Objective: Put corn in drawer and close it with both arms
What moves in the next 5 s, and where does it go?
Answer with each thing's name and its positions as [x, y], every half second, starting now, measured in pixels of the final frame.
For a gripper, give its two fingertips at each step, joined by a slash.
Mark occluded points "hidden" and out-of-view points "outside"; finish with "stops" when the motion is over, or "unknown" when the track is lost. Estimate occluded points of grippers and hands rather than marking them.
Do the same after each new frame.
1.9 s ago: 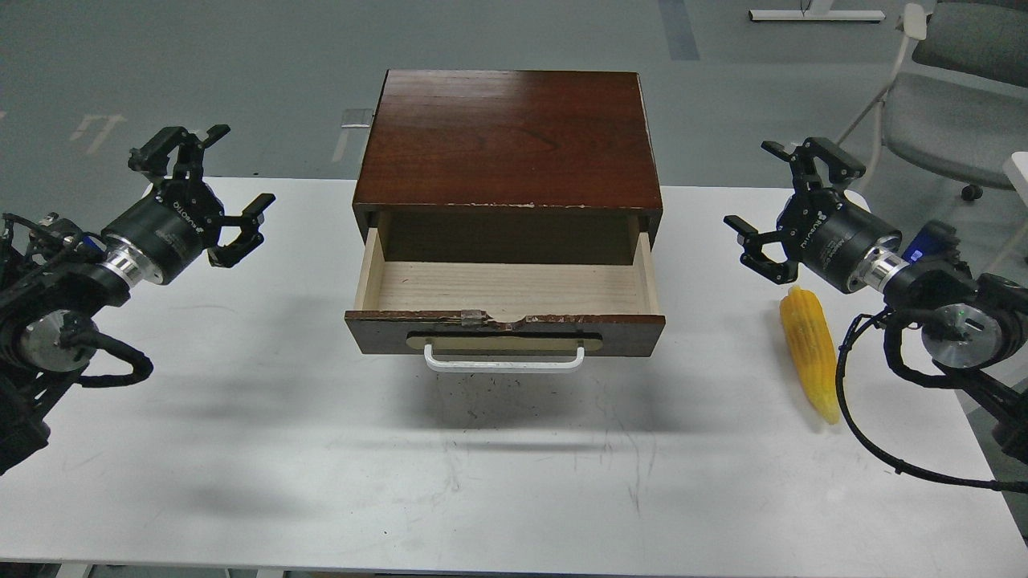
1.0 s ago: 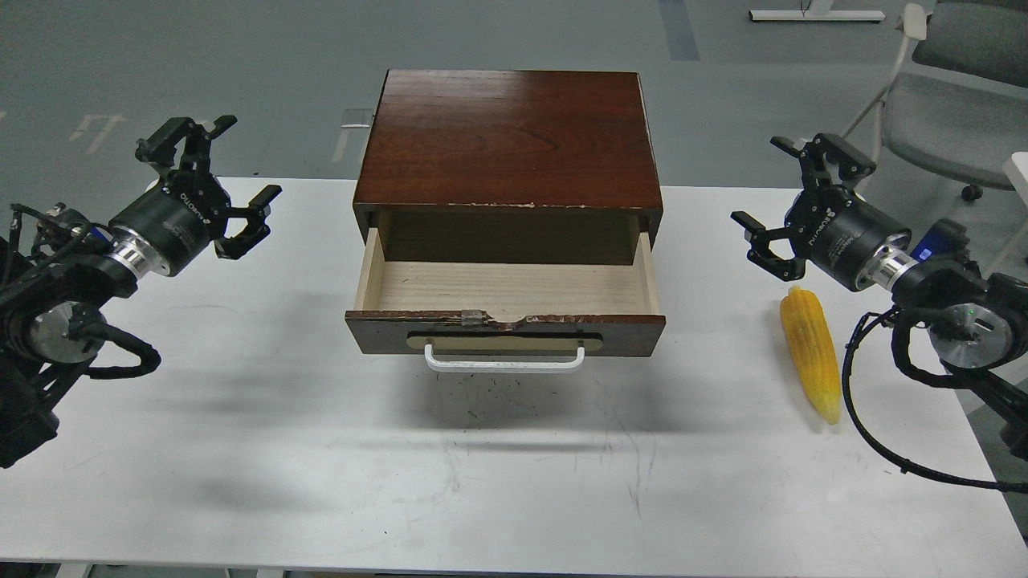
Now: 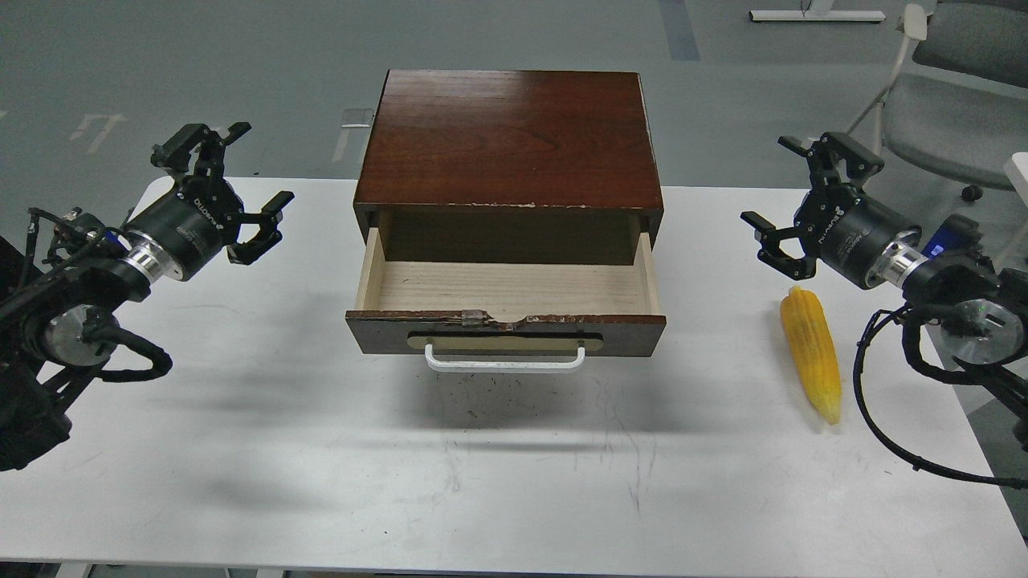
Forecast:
yellow corn cob: [811, 352] [811, 352] [811, 352] [811, 352] [811, 352] [811, 352] [789, 260] [699, 156] [536, 191] [503, 248] [503, 280]
robot's left gripper: [233, 120]/[278, 183] [243, 122]/[287, 185] [241, 122]/[285, 184] [253, 121]/[297, 183] [259, 123]/[303, 185] [255, 125]/[299, 186] [249, 121]/[294, 183] [255, 121]/[300, 183] [255, 120]/[300, 182] [242, 114]/[288, 176] [237, 113]/[284, 175]
robot's right gripper: [783, 142]/[746, 210] [796, 134]/[764, 204] [874, 146]/[895, 194] [914, 189]/[948, 229] [818, 297]/[872, 318] [791, 332]/[829, 344] [805, 313]/[805, 313] [686, 159]/[686, 159] [554, 203]/[554, 203] [522, 286]/[523, 235] [517, 313]/[523, 235]

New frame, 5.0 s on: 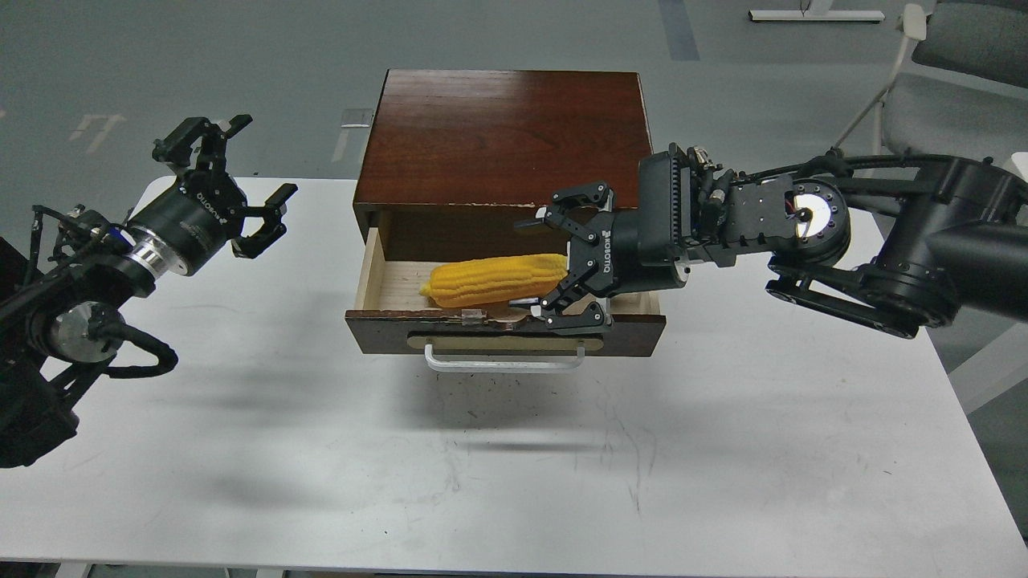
yellow corn cob: [503, 281] [501, 233] [501, 257] [501, 298] stops
robot's left gripper: [237, 113]/[284, 175] [239, 114]/[286, 177] [241, 111]/[287, 173] [195, 68]/[253, 132] [227, 40]/[219, 85] [339, 43]/[339, 43] [386, 173]/[386, 173] [394, 305]/[394, 305] [457, 411]/[457, 411] [492, 421]/[492, 421] [512, 422]/[512, 422]
robot's right gripper: [517, 313]/[523, 235] [459, 222]/[490, 156] outside/[561, 8] outside/[727, 0] [843, 48]/[792, 122] [863, 82]/[813, 150] [899, 95]/[848, 160] [912, 115]/[861, 178] [886, 131]/[840, 193] [889, 147]/[845, 207] [886, 162]/[844, 221]

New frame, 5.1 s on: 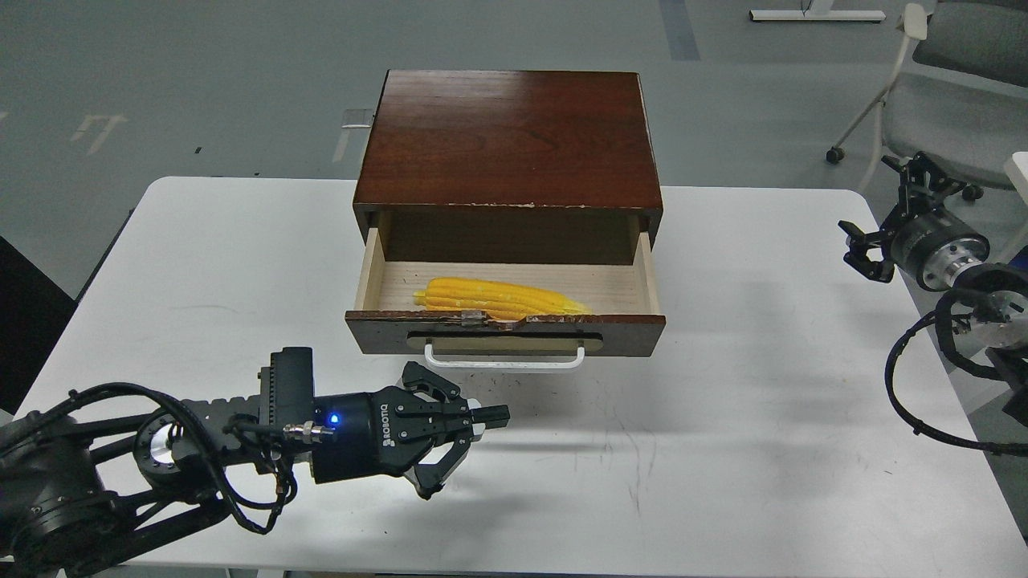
yellow corn cob: [501, 299] [501, 299] [501, 299] [501, 299] [501, 299] [500, 293] [498, 279] [501, 259] [504, 238] hidden hidden
wooden drawer with white handle: [506, 299] [506, 299] [506, 299] [506, 299] [506, 299] [505, 293] [503, 279] [505, 260] [507, 241] [508, 223] [508, 216]
robot's left gripper: [510, 420]/[510, 420] [519, 400]/[519, 400] [514, 372]/[514, 372] [491, 368]/[491, 368] [486, 382]/[486, 382] [486, 380]/[486, 380] [477, 351]/[477, 351] [493, 312]/[493, 312] [493, 297]/[493, 297] [511, 275]/[511, 275] [508, 270]/[508, 270]
robot's right gripper: [888, 162]/[846, 221] [887, 163]/[844, 222] [886, 165]/[844, 224] [885, 172]/[844, 230] [879, 174]/[838, 231] [875, 175]/[834, 233] [874, 178]/[833, 236] [871, 181]/[831, 239] stops

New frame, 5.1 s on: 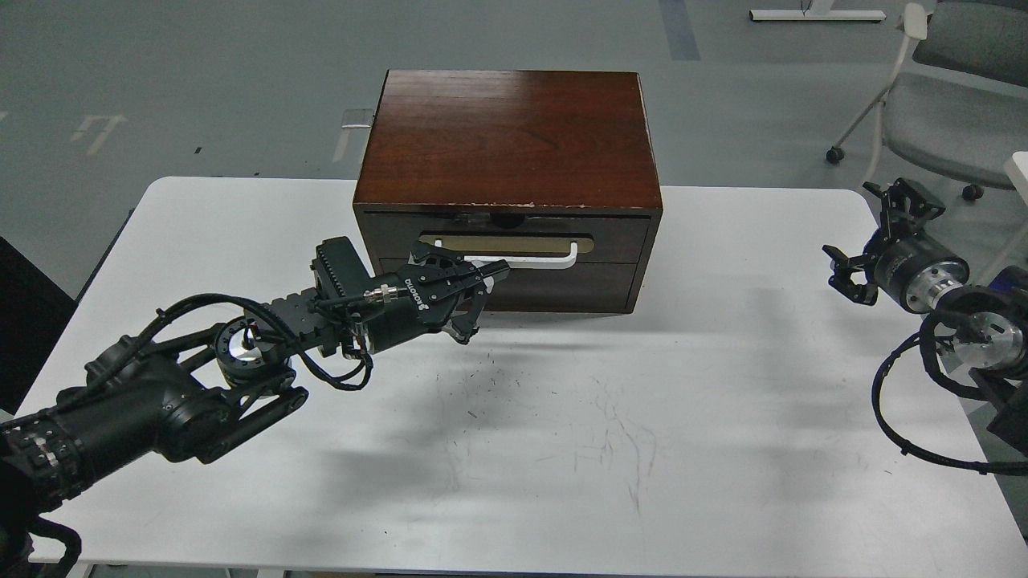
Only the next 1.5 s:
robot's left gripper: [511, 269]/[511, 269] [514, 291]/[514, 291] [405, 153]/[395, 145] [247, 71]/[251, 126]
robot's right gripper: [869, 189]/[830, 246] [871, 187]/[831, 244] [871, 181]/[831, 238] [800, 112]/[758, 173]

